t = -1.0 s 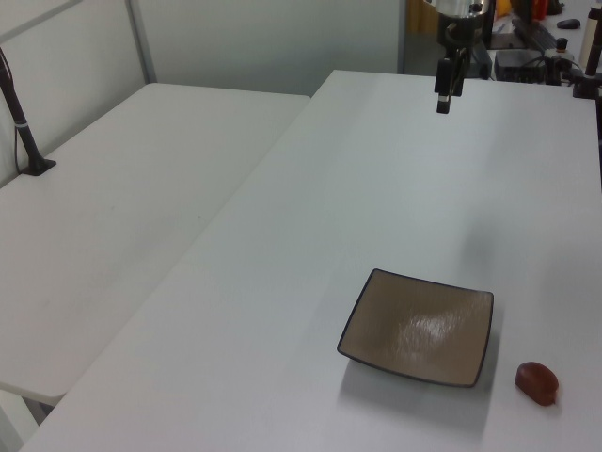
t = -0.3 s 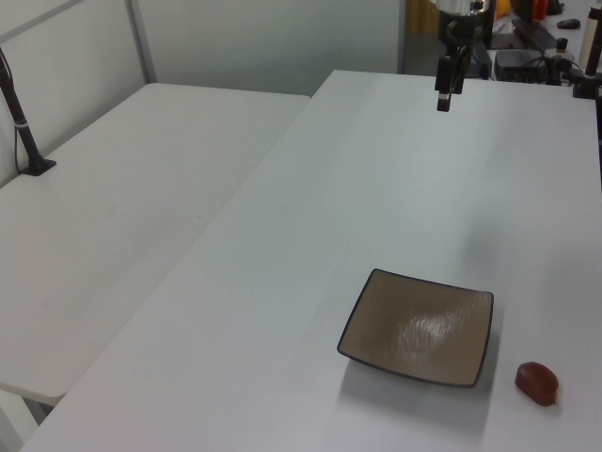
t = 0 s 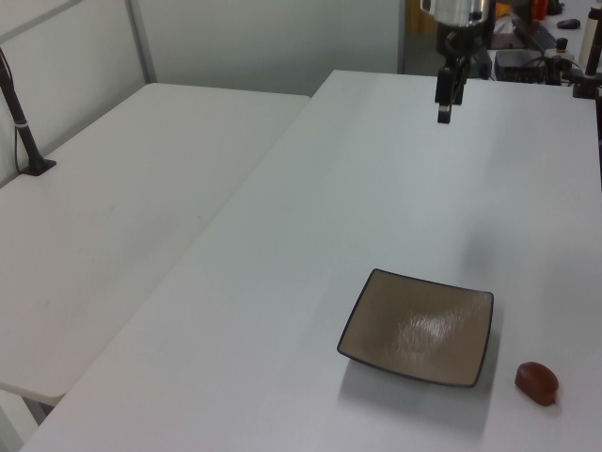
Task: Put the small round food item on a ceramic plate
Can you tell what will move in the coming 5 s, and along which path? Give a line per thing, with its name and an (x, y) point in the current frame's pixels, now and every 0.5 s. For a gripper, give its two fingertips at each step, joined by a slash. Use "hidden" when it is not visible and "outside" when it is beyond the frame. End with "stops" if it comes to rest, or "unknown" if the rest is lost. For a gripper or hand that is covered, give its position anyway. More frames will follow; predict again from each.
small reddish-brown food item: (537, 383) (537, 383) (537, 383) (537, 383) (537, 383) (537, 383) (537, 383) (537, 384) (535, 383) (539, 371) (553, 345)
gripper: (457, 107)/(445, 124) (470, 142)/(456, 160) (475, 202)/(461, 224) (520, 269)/(508, 300) (546, 313)/(532, 348) (562, 360)/(547, 396) (554, 367)/(536, 400) (546, 371)/(527, 402) (530, 384)/(523, 393) (537, 381)/(532, 389) (547, 349)/(545, 359)

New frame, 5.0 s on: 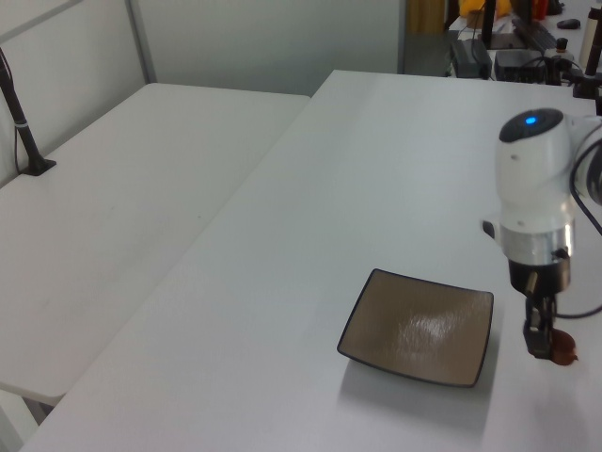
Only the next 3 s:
small reddish-brown food item: (554, 346) (456, 287) (424, 313) (416, 327) stops
gripper: (548, 350)/(545, 360) (453, 289)/(447, 295) (429, 289)/(412, 304) (432, 284)/(408, 307) (444, 233)/(430, 263) (444, 157)/(435, 184) (453, 120)/(444, 139)

